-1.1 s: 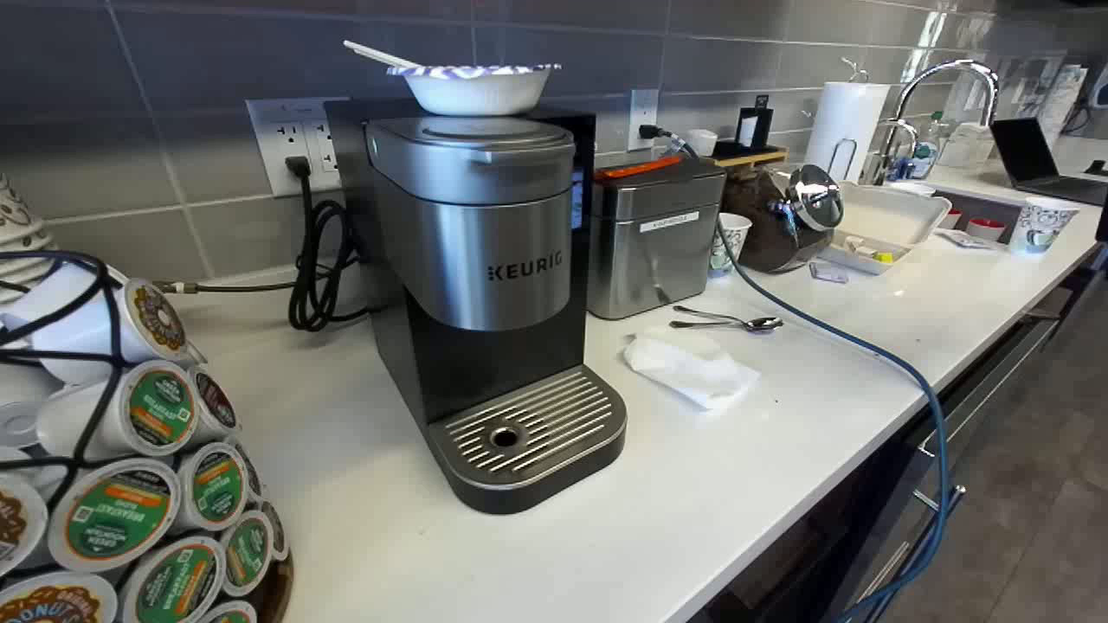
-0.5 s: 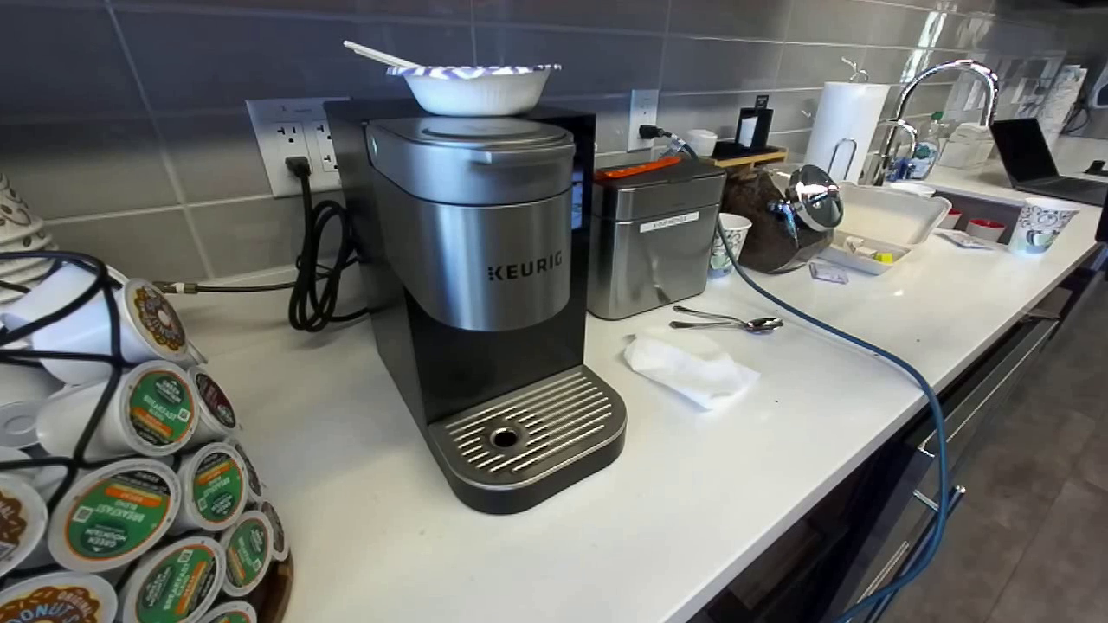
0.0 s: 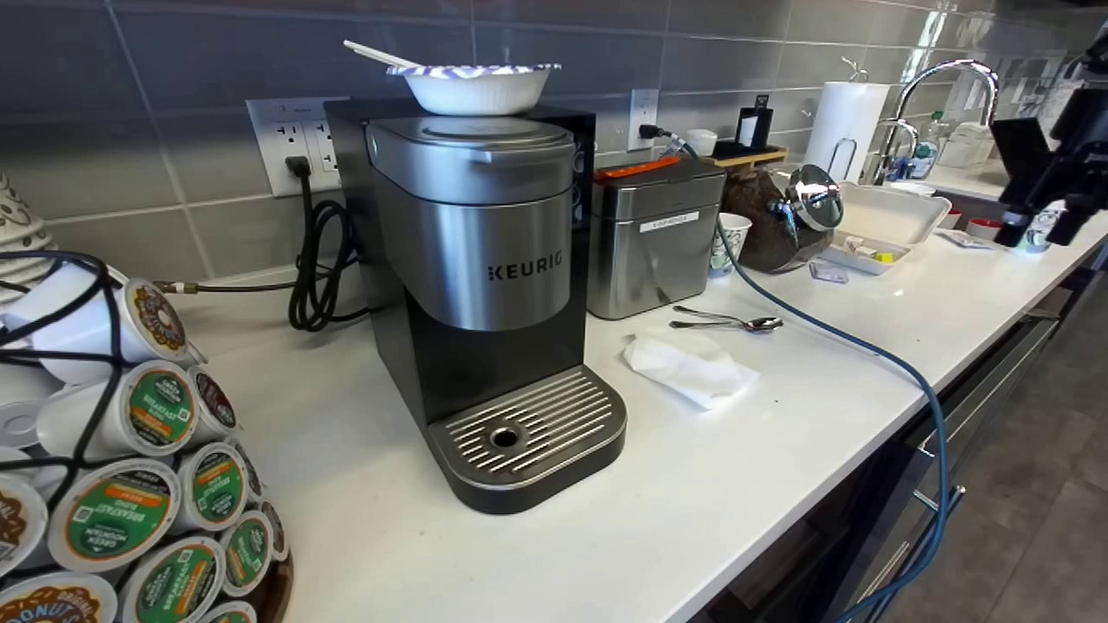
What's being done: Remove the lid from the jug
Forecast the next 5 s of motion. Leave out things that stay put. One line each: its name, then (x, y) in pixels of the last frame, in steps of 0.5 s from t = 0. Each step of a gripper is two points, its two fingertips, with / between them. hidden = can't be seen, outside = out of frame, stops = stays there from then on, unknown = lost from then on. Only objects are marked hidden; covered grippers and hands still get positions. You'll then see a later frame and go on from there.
shiny metal jug lid: (817, 197) (817, 197) (817, 197) (817, 197) (817, 197) (817, 197) (817, 197) (817, 197) (817, 197) (817, 197) (835, 181)
gripper: (1053, 245)/(1006, 246) (912, 197)/(871, 191) (892, 191)/(853, 187) (866, 188)/(828, 188) (847, 191)/(815, 188) (876, 193)/(847, 187) (853, 188)/(824, 182) (847, 191)/(818, 185) (838, 198)/(817, 194) (835, 198)/(819, 194) (854, 185)/(837, 181)

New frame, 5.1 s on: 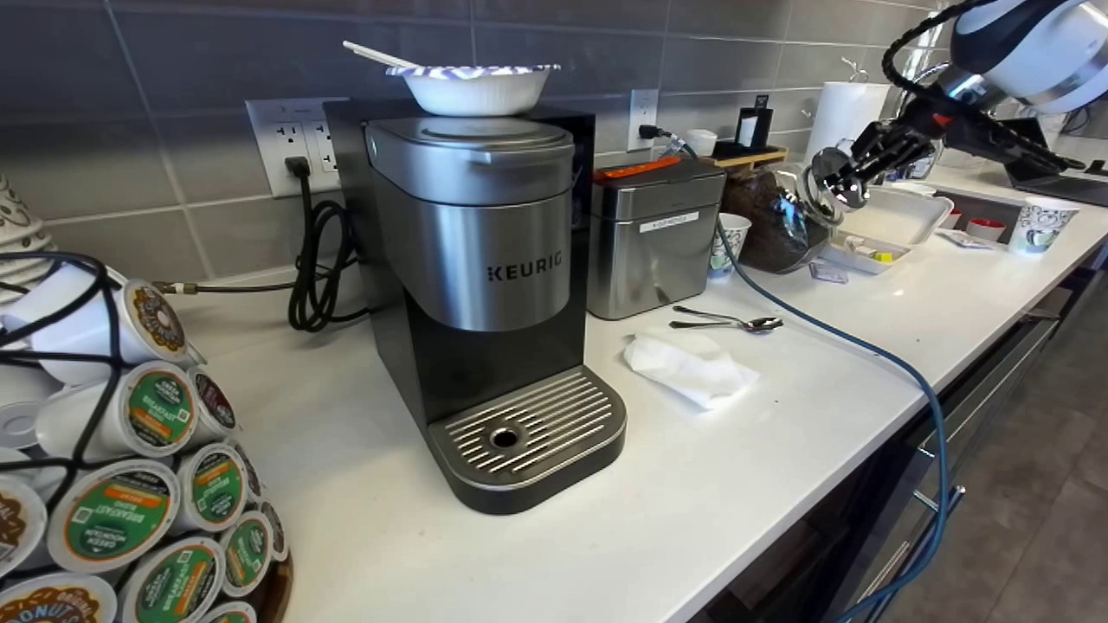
shiny metal jug lid: (838, 178) (891, 167) (911, 201) (881, 202) (883, 213) (878, 230) (883, 251) (891, 260) stops
gripper: (858, 180)/(841, 176) (906, 163)/(887, 161) (930, 194)/(908, 197) (899, 195)/(876, 200) (900, 204)/(876, 211) (891, 216)/(866, 223) (906, 216)/(866, 225) (909, 183)/(857, 193) (918, 149)/(869, 152) (921, 154)/(873, 157) (1002, 175)/(948, 176)

